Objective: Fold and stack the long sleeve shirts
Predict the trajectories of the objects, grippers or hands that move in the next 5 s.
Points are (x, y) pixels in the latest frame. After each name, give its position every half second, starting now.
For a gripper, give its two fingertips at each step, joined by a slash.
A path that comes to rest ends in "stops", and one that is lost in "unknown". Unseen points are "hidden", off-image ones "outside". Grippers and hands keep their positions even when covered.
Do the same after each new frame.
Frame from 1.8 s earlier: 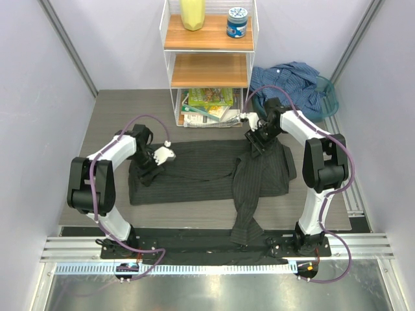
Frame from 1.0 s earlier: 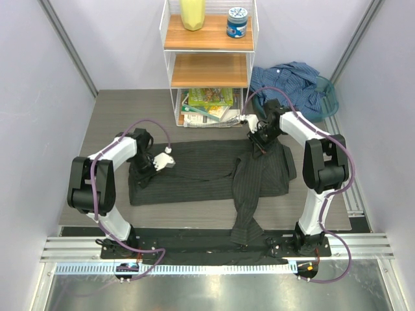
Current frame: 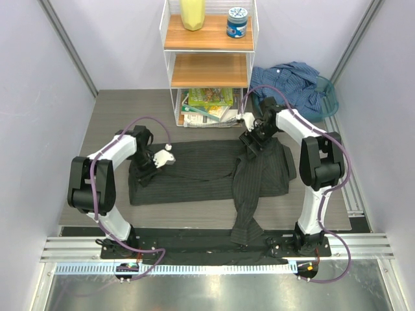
dark pinstriped long sleeve shirt: (215, 176) (215, 176) (215, 174) (215, 174) (215, 174) (215, 174) (215, 174) (213, 171) (212, 168) stops
robot's left gripper: (144, 181)/(146, 186) (145, 186)/(145, 186) (145, 180)/(145, 180) (146, 178)/(146, 178) (169, 162)/(174, 179) (184, 168)/(197, 181) (169, 165)/(185, 171) (165, 152)/(182, 159) (181, 125)/(195, 138) (206, 128)/(219, 141) (222, 101)/(222, 101)
robot's right gripper: (248, 160)/(257, 151) (252, 156)/(252, 156) (257, 150)/(257, 150) (258, 156)/(258, 156) (250, 155)/(257, 150) (256, 191)/(256, 169) (250, 233)/(235, 216) (223, 180)/(223, 180) (235, 129)/(235, 129) (229, 129)/(229, 129) (238, 121)/(248, 110)

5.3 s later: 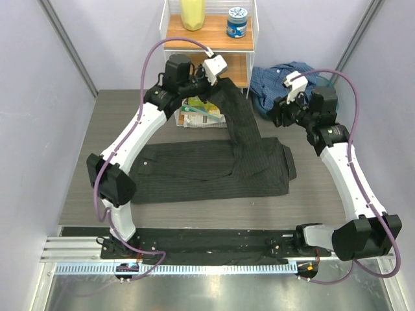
robot's left gripper: (223, 88)/(223, 88) (233, 82)/(233, 82) (236, 86)/(236, 86) (237, 85)/(237, 85) (238, 86)/(238, 86) (238, 88)/(238, 88) (240, 89)/(240, 89) (245, 85)/(245, 85) (237, 103)/(237, 103) (204, 145)/(204, 145) (167, 174)/(167, 174)
robot's right gripper: (266, 113)/(276, 107) (262, 146)/(262, 146) (247, 141)/(247, 141) (247, 144)/(247, 144) (231, 141)/(231, 141) (228, 147)/(228, 147) (226, 150)/(226, 150) (225, 162)/(225, 162) (226, 164)/(228, 162) (249, 174)/(258, 163) (256, 170)/(266, 161)

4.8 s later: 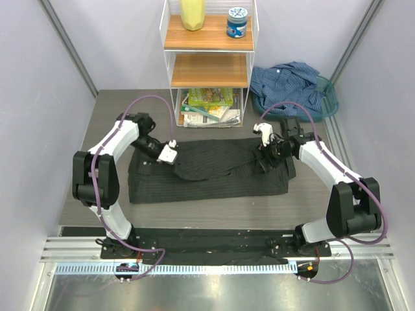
dark pinstriped long sleeve shirt: (211, 170) (211, 170) (211, 170) (212, 170) (212, 169) (214, 168) (216, 169) (226, 170) (243, 172) (246, 172) (243, 185)
robot's left gripper: (174, 167)/(174, 167) (161, 173)/(161, 174) (147, 154)/(147, 167) (153, 165)/(160, 170) (152, 169)/(159, 173) (162, 155)/(169, 160) (167, 166)/(174, 171) (173, 172)/(179, 180) (174, 159)/(183, 175) (184, 157)/(188, 167) (182, 190)/(183, 198)
robot's right gripper: (255, 171)/(264, 163) (257, 168)/(266, 160) (253, 158)/(263, 153) (252, 160)/(256, 158) (261, 160)/(267, 157) (247, 150)/(252, 147) (256, 162)/(261, 161) (273, 165)/(277, 163) (288, 159)/(297, 154) (292, 174)/(299, 172) (294, 178)/(300, 175)

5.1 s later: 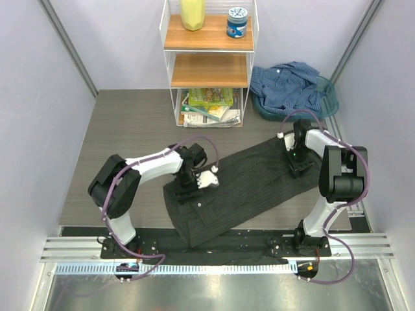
dark pinstriped long sleeve shirt: (242, 187) (241, 187) (241, 187) (241, 187) (241, 187) (241, 186) (243, 185) (247, 181) (257, 173) (269, 165) (271, 166)
robot's left gripper: (182, 195)/(183, 204) (190, 201)/(192, 211) (187, 150)/(192, 174) (178, 183)/(168, 203) (175, 196)/(163, 214) (179, 196)/(167, 213) (175, 205)/(171, 210) (178, 202)/(178, 202) (198, 174)/(198, 174) (239, 157)/(239, 157) (249, 152)/(245, 163)
robot's right gripper: (294, 177)/(300, 175) (289, 167)/(295, 164) (274, 133)/(293, 118) (223, 230)/(219, 206) (221, 241)/(213, 218) (213, 240)/(205, 221) (212, 238)/(211, 234) (213, 229)/(213, 229) (226, 211)/(226, 211) (259, 196)/(259, 196) (270, 208)/(270, 198)

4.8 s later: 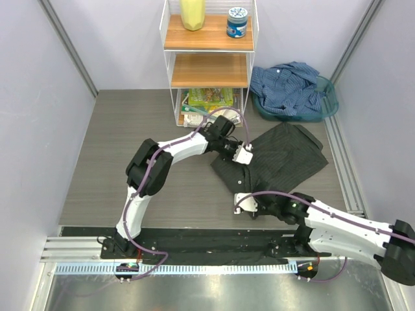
dark pinstriped long sleeve shirt: (272, 165) (271, 168) (270, 170) (253, 181) (233, 193) (227, 190) (219, 188) (213, 187) stops
robot's left gripper: (244, 159)/(244, 159) (243, 142)/(240, 158) (239, 139)/(237, 156) (231, 172)/(229, 183) (201, 205)/(204, 215) (184, 177)/(192, 184) (172, 175)/(182, 178) (173, 179)/(182, 181) (181, 183)/(187, 190) (184, 203)/(187, 213) (190, 205)/(194, 216)
robot's right gripper: (266, 200)/(266, 200) (263, 205)/(266, 182) (266, 183)/(279, 164) (276, 164)/(290, 154) (263, 168)/(268, 161) (245, 159)/(246, 158) (216, 159)/(216, 157) (219, 162)/(224, 152) (228, 188)/(238, 178) (230, 204)/(243, 200) (232, 201)/(245, 199)

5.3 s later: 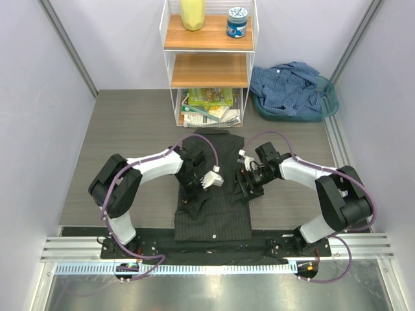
robot's left gripper: (193, 207)/(197, 219) (194, 215)/(196, 221) (195, 214)/(198, 221) (197, 218)/(197, 218) (198, 191)/(198, 191) (199, 183)/(199, 183) (199, 183)/(200, 186) (193, 172)/(199, 184) (192, 188)/(201, 193) (196, 181)/(206, 183) (223, 190)/(229, 191)
robot's right gripper: (231, 202)/(242, 201) (233, 205)/(237, 205) (235, 205)/(235, 205) (236, 203)/(236, 203) (240, 186)/(240, 186) (240, 183)/(240, 183) (241, 186)/(241, 186) (240, 180)/(251, 179) (231, 184)/(237, 184) (228, 179)/(235, 178) (232, 204)/(237, 206)

